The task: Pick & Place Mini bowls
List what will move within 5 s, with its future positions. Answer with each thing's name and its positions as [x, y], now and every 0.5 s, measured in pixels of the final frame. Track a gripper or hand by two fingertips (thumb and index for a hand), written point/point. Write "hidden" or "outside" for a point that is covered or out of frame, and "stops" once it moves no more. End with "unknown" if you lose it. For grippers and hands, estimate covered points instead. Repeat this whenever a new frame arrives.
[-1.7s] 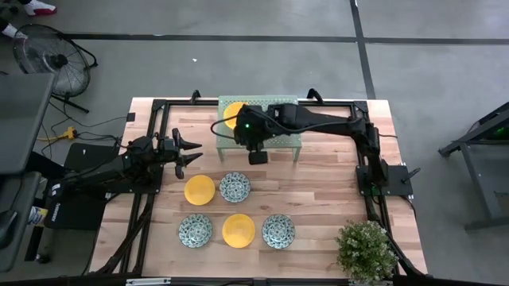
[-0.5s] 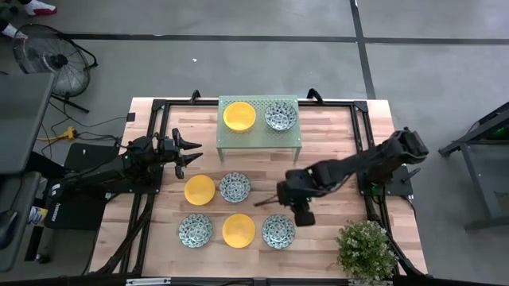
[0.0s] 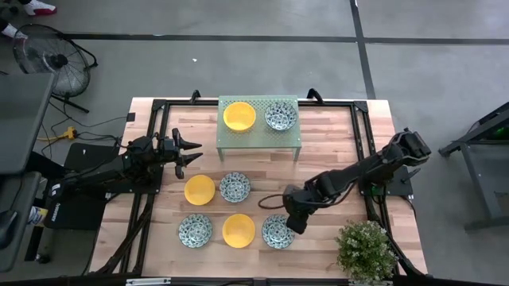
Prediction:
blue patterned bowl: [278, 231] [278, 231] [278, 231] [278, 231] [280, 229] [283, 224] [286, 219] [284, 189] [282, 152] [279, 115] [281, 106]
hand on the right: outside outside outside outside outside outside outside outside outside [309, 284]/[325, 283] [304, 284]/[331, 273]
robot's right gripper: [294, 218]/[297, 213] [289, 223]/[293, 219] [287, 225]/[291, 222] [285, 228]/[289, 225] [287, 227]/[287, 226] [286, 226]/[286, 225] [291, 214]/[291, 213] [292, 185]/[292, 185] [291, 136]/[291, 136] [287, 108]/[288, 108] [290, 107]/[290, 107]

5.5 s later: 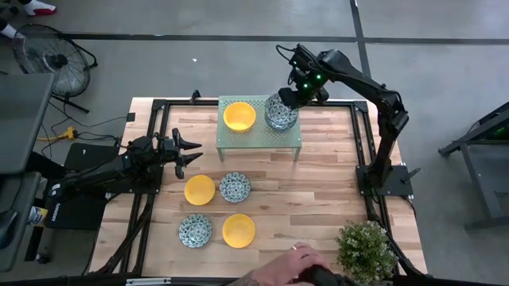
hand on the right: [313, 284]/[331, 269] [312, 284]/[328, 267] [312, 284]/[328, 267] [312, 284]/[328, 266] [313, 283]/[329, 266] [315, 283]/[331, 270] [317, 284]/[333, 276] [319, 284]/[336, 282] outside outside outside
robot's right gripper: [291, 109]/[292, 109] [291, 111]/[292, 111] [292, 112]/[293, 111] [292, 111]/[293, 111] [291, 111]/[294, 110] [291, 109]/[295, 108] [299, 110]/[300, 109] [296, 106]/[296, 106] [297, 111]/[297, 111] [294, 109]/[294, 109] [300, 102]/[300, 102]

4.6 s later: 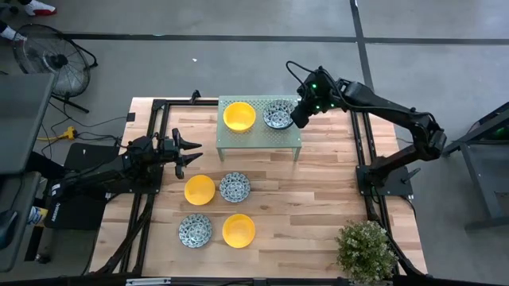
robot's right gripper: [294, 109]/[294, 109] [299, 104]/[299, 104] [297, 139]/[297, 139] [303, 158]/[303, 158] [318, 161]/[318, 161] [324, 165]/[324, 165] [323, 168]/[323, 168] [320, 168]/[320, 168] [319, 164]/[319, 164] stops

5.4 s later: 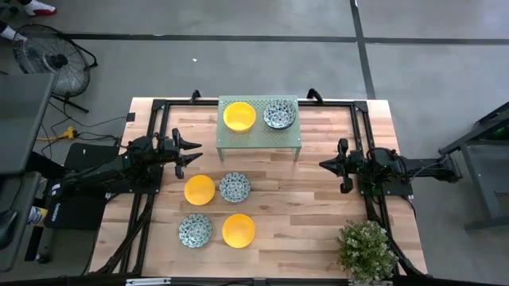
yellow bowl: [200, 190] [200, 190] [200, 190] [200, 190] [200, 190] [200, 190] [200, 190] [199, 190] [198, 192] [199, 190] [210, 167]
robot's left gripper: [202, 146]/[203, 154] [201, 144]/[202, 152] [194, 141]/[194, 149] [202, 161]/[202, 168] [197, 178]/[197, 185] [194, 171]/[195, 179] [190, 177]/[192, 184] [192, 178]/[194, 185] [193, 181]/[193, 181] [195, 179]/[195, 179] [201, 165]/[201, 165]

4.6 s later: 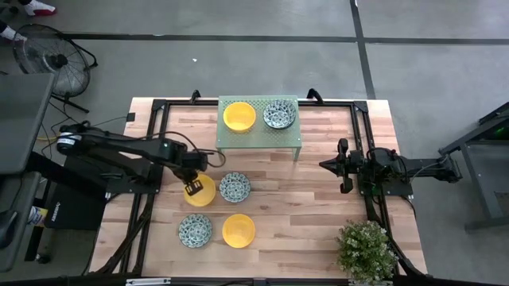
yellow bowl: [200, 190] [213, 161] [227, 127] [235, 106] [238, 111] [239, 115] stops
hand on the left: outside outside outside outside [217, 284]/[209, 278] [222, 283]/[217, 273] [221, 284]/[214, 274] [217, 284]/[207, 277] outside outside outside
robot's left gripper: [195, 177]/[195, 177] [205, 157]/[205, 157] [218, 109]/[218, 109] [228, 97]/[228, 97] [231, 102]/[231, 102] [229, 107]/[229, 107] [229, 106]/[231, 108] [228, 104]/[231, 107] [220, 107]/[221, 112] [215, 136]/[211, 141] [214, 181]/[208, 183]

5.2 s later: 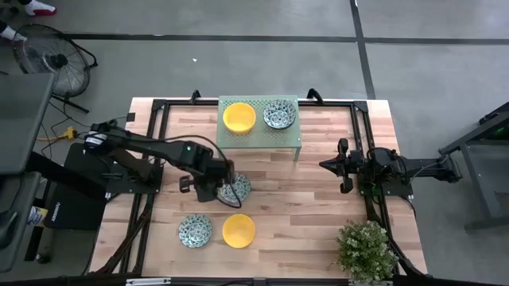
blue patterned bowl: [235, 188] [235, 188] [235, 188] [234, 186] [234, 183] [241, 182] [257, 172] [275, 137] [280, 111] stops
robot's left gripper: [218, 188]/[212, 189] [224, 187]/[218, 188] [225, 187]/[220, 188] [225, 186]/[222, 187] [223, 185]/[223, 185] [230, 185]/[229, 185] [247, 180]/[247, 180] [269, 149]/[269, 149] [278, 119]/[278, 119] [275, 118]/[275, 119] [276, 123]/[276, 123]

